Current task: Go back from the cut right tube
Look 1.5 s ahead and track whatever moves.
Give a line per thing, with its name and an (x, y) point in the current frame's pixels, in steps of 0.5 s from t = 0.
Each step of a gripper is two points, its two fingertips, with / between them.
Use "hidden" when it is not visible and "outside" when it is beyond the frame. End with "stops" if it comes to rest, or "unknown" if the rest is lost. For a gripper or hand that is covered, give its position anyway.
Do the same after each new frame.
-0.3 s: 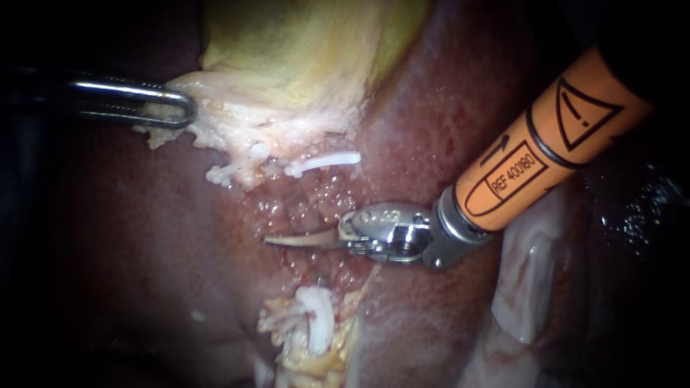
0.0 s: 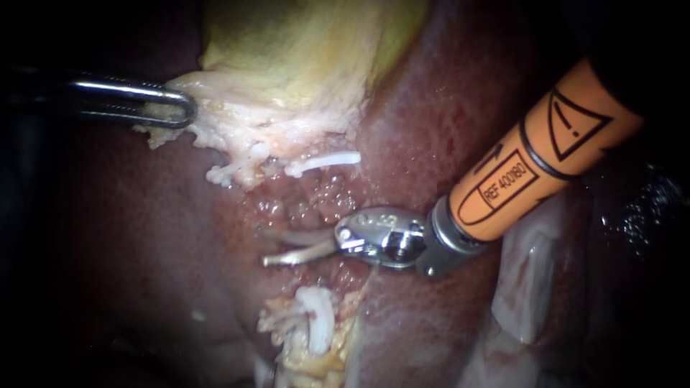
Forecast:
right gripper (curved scissors): (257, 231)/(264, 262) (248, 224)/(251, 277) (316, 247)/(322, 305) (404, 210)/(409, 271)

